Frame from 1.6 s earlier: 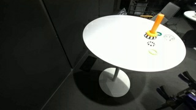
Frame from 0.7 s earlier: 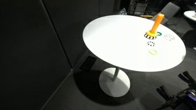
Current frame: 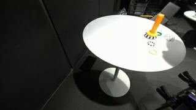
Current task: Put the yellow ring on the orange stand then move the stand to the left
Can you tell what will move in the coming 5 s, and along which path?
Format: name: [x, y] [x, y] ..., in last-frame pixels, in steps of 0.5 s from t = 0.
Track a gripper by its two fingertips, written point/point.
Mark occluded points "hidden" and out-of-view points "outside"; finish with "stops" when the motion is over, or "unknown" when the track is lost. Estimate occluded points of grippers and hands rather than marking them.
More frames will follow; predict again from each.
yellow-green ring: [153, 52] [153, 52] [153, 52] [153, 52] [153, 52] [153, 52] [153, 52] [153, 52] [153, 52] [153, 52] [154, 47]
gripper: outside outside outside [190, 27]/[177, 29] [175, 36]/[164, 39] [167, 43]/[157, 47] [161, 46]/[152, 50] [157, 47]/[148, 52] [154, 48]/[147, 52] [153, 49]/[148, 51] [153, 46]/[148, 48]

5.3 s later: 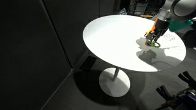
yellow-green ring: [155, 45] [159, 33] [162, 23] [164, 15] [164, 12] [164, 12] [162, 15] [156, 27] [153, 32] [153, 32] [154, 31]
gripper: [155, 41]/[149, 43] [159, 31]/[153, 32] [161, 20]/[155, 21] [164, 12]/[158, 12] [166, 9]/[159, 10] [165, 10]/[158, 11] [163, 13]/[156, 13] [162, 16]/[155, 16] [165, 16]/[154, 17] [162, 19]/[156, 19] [162, 19]/[157, 19]

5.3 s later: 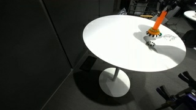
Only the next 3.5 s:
yellow-green ring: [155, 30] [157, 31] [156, 37] [155, 43] [154, 45] stops
orange stand with striped base: [156, 25] [159, 26] [158, 32] [157, 39] [156, 41] stops
gripper: [164, 16]/[158, 17] [167, 15]/[161, 16] [166, 22]/[161, 23] [165, 28]/[160, 29] [165, 30]/[160, 32] [172, 28]/[162, 31] [180, 24]/[169, 28] [182, 22]/[171, 26]

